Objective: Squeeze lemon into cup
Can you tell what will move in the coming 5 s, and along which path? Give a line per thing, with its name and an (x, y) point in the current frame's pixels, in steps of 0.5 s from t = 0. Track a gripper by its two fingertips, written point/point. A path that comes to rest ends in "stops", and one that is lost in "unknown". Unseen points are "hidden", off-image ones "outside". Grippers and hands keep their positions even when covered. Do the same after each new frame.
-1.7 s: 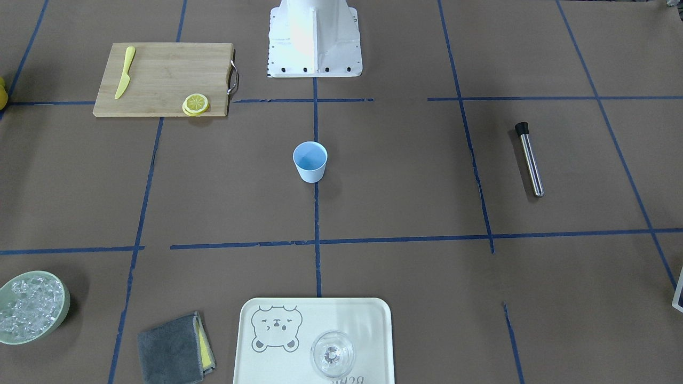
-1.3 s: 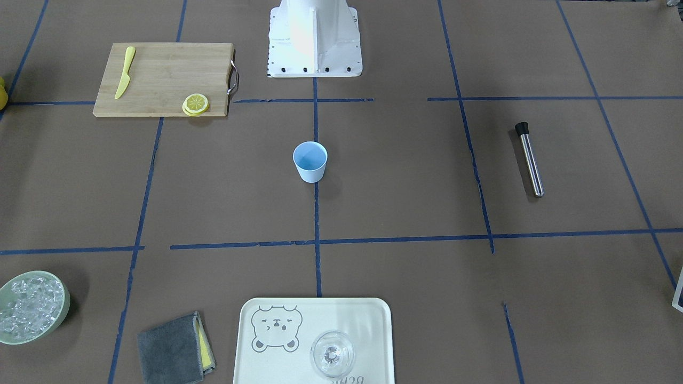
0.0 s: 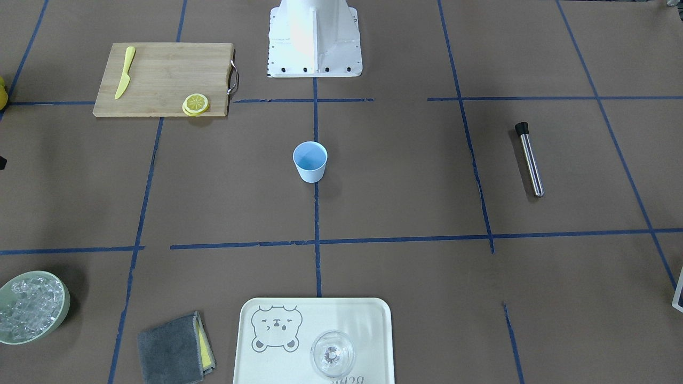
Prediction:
lemon slice: (195, 105) (195, 105) (195, 105) (195, 105) (195, 105) (195, 105) (195, 105) (195, 104) (195, 104) (194, 104) (191, 123)
robot's right gripper: (2, 166)/outside (103, 145)/(64, 148) (181, 119)/(145, 121) (205, 105)/(170, 107) (209, 99)/(175, 101) (209, 102)/(176, 103) (211, 102)/(178, 103) (214, 101)/(181, 103) (213, 102)/(181, 104) (207, 105)/(186, 106) (205, 105)/(187, 106)

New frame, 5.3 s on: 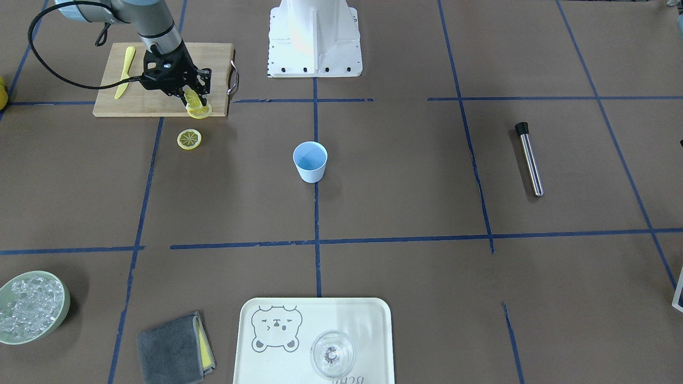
lemon slice: (192, 97) (201, 92) (213, 86) (246, 94) (286, 121) (305, 144) (307, 152) (309, 160) (311, 166) stops
robot's left gripper: outside outside outside outside outside outside outside outside outside/(648, 160) (653, 140)/(609, 138) (602, 146)/(561, 145)
robot's right gripper: (204, 106)/(188, 106) (205, 103)/(190, 104) (209, 92)/(193, 93) (260, 99)/(242, 98) (300, 136)/(282, 134) (315, 149)/(297, 147) (320, 151)/(301, 150) (330, 150)/(294, 146) (312, 158)/(271, 155) (233, 166)/(188, 168) (120, 166)/(69, 174)

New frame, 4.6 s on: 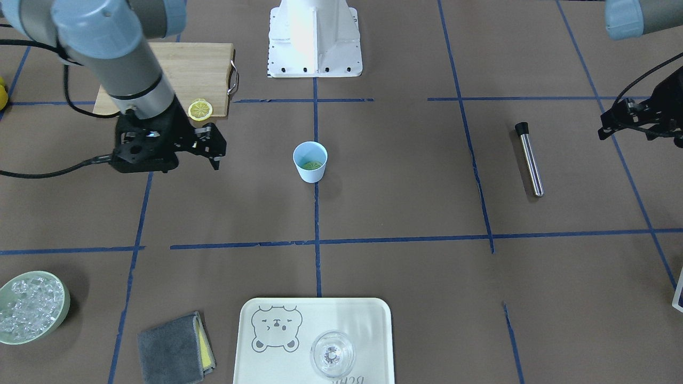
steel muddler with black tip: (529, 159) (529, 159) (529, 159) (529, 159) (529, 159) (529, 156) (529, 152) (507, 140) (475, 122) (443, 105) (406, 110)
robot's left gripper: (645, 137)/(601, 136) (592, 151)/(552, 150) (571, 169)/(536, 167) (557, 172)/(523, 171) (546, 173)/(522, 173) (537, 173)/(527, 172) (535, 165)/(524, 164) (552, 168)/(537, 167) (512, 153)/(495, 150) (462, 107)/(445, 100) (404, 101)/(389, 93)
robot's right gripper: (215, 167)/(168, 170) (94, 165)/(43, 174) (15, 155)/outside (3, 154)/outside outside outside outside outside outside outside outside

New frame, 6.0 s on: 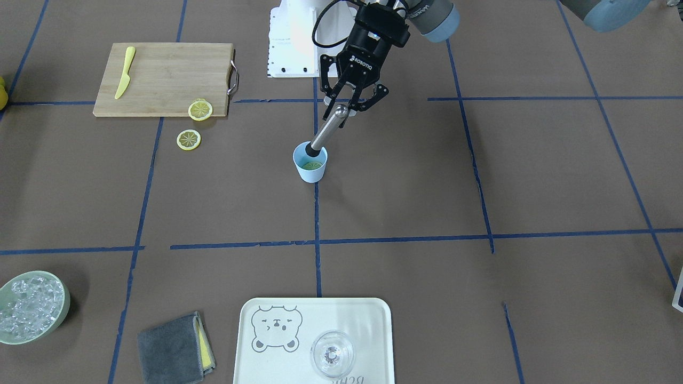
steel muddler with black tip: (327, 131) (322, 134) (320, 138) (319, 142) (318, 146) (324, 136) (383, 141) (452, 149) (491, 152) (503, 152) (515, 152)
robot's left gripper: (336, 128)/(323, 121) (329, 131)/(317, 125) (328, 140)/(316, 134) (327, 149)/(316, 144) (324, 144)/(313, 138) (330, 129)/(317, 122) (379, 153)/(366, 146) (462, 160)/(448, 154) (516, 153)/(503, 151) (530, 137)/(517, 138) (528, 154)/(517, 155)

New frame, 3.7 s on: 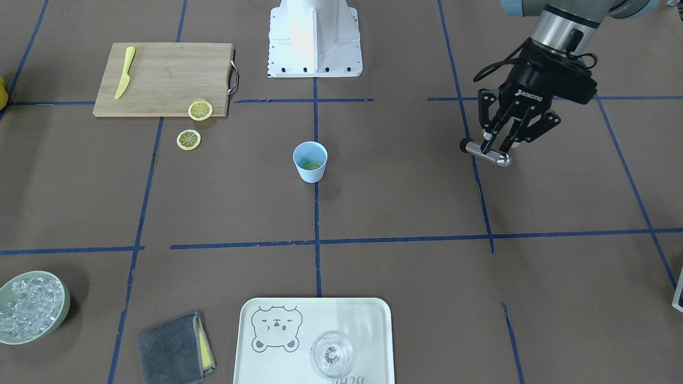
steel muddler with black tip: (485, 153) (496, 152) (508, 152) (518, 153) (517, 162) stops
robot's left gripper: (497, 158)/(483, 153) (526, 146)/(514, 146) (529, 140)/(517, 141) (528, 165)/(517, 166) (530, 172)/(518, 173) (547, 174)/(513, 178) (610, 192)/(566, 192) outside/(659, 182) outside outside outside

